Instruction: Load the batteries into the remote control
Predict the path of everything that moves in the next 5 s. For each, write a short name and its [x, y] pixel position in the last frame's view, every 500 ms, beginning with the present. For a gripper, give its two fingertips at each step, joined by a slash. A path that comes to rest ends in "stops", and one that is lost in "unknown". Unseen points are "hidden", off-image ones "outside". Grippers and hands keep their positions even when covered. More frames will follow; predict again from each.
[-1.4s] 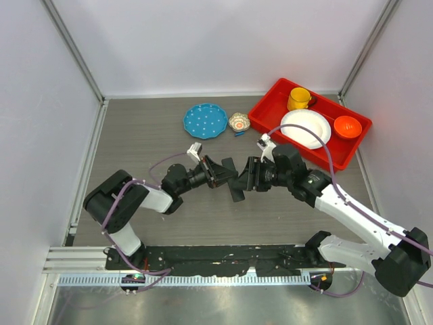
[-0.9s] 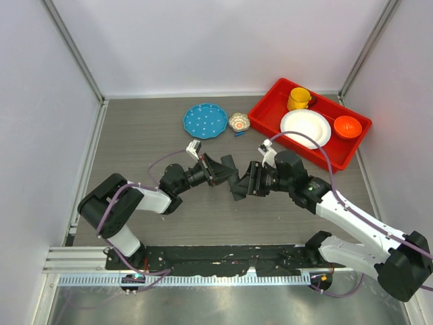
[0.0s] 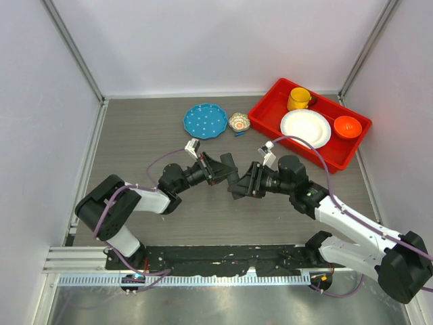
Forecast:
black remote control: [232, 176] [223, 171] [199, 167] [183, 166] hidden [184, 171] stops
robot's left gripper: [236, 169]/[237, 168] [228, 165]/[228, 164] [206, 149]/[208, 148] [177, 157]/[180, 158] [179, 157]/[181, 159] [181, 164]/[183, 165] [177, 163]/[184, 167] [173, 158]/[188, 167] [179, 161]/[197, 169] [175, 163]/[199, 166] [169, 170]/[190, 162]
robot's right gripper: [229, 189]/[233, 191] [235, 182]/[243, 183] [258, 178]/[270, 176] [264, 179]/[277, 177] [265, 182]/[278, 180] [265, 183]/[278, 181] [265, 183]/[278, 181] [266, 183]/[279, 181] [267, 183]/[280, 182] [268, 184]/[282, 183] [264, 185]/[277, 184]

